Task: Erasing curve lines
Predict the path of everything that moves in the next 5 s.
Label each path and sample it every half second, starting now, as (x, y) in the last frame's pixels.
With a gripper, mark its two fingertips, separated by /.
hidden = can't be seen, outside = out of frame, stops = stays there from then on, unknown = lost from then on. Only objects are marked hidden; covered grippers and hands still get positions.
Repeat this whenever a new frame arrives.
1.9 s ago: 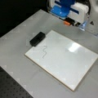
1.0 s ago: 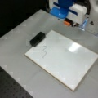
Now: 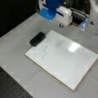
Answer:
gripper: (50, 20)/(61, 27) (45, 20)/(55, 26) (42, 19)/(52, 26) (37, 20)/(48, 26) (35, 21)/(45, 27) (35, 23)/(45, 29) (35, 25)/(44, 31) (35, 27)/(44, 31) (33, 28)/(43, 33) (31, 30)/(40, 35) (31, 31)/(40, 35)

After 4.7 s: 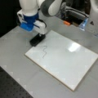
black whiteboard eraser: (38, 39) (38, 39) (38, 39) (38, 39) (38, 39) (38, 39) (38, 39) (38, 39) (37, 39) (37, 37) (38, 35)
gripper: (31, 30)/(40, 35) (31, 31)/(40, 36) (31, 33)/(40, 38) (32, 34)/(40, 39) (33, 35)/(41, 40) (33, 36)/(41, 40) (33, 37)/(41, 41) (34, 38)/(41, 41) (35, 38)/(40, 41) (35, 36)/(40, 39) (36, 33)/(40, 36)

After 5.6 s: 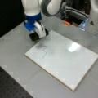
black whiteboard eraser: (39, 35) (41, 36) (44, 37) (45, 39) (46, 41) (46, 43) (46, 45) (45, 47) (45, 49) (45, 51) (46, 54)
gripper: (37, 33)/(40, 37) (39, 34)/(41, 38) (42, 35)/(44, 39) (45, 38)/(45, 42) (45, 40)/(46, 44) (46, 43)/(46, 47) (46, 43)/(46, 47) (44, 45)/(45, 49) (44, 47)/(44, 51) (44, 49)/(45, 53) (45, 52)/(46, 56)

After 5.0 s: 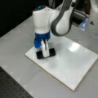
black whiteboard eraser: (46, 54) (46, 57) (46, 59) (48, 59) (47, 52) (43, 43) (38, 36) (36, 34) (34, 33) (33, 34) (33, 35)
gripper: (45, 52)/(46, 56) (44, 55)/(46, 60) (44, 58)/(46, 62) (46, 58)/(47, 63) (47, 51)/(47, 56) (41, 41)/(44, 46) (36, 34)/(40, 38) (34, 33)/(39, 36) (31, 32)/(36, 35) (31, 34)/(36, 36) (31, 35)/(36, 37)

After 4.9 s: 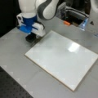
black whiteboard eraser: (33, 35) (33, 36) (34, 37) (34, 38) (34, 39) (34, 40) (35, 41) stops
gripper: (31, 35)/(36, 37) (31, 36)/(36, 38) (32, 36)/(37, 39) (32, 37)/(37, 40) (32, 38)/(37, 40) (32, 39)/(37, 41) (31, 38)/(38, 41) (30, 38)/(38, 42) (30, 37)/(38, 41) (30, 37)/(38, 41) (30, 36)/(37, 40)

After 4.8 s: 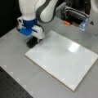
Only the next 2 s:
gripper: (30, 37)/(38, 41) (30, 34)/(37, 39) (31, 32)/(38, 37) (34, 34)/(42, 40) (37, 37)/(45, 43)

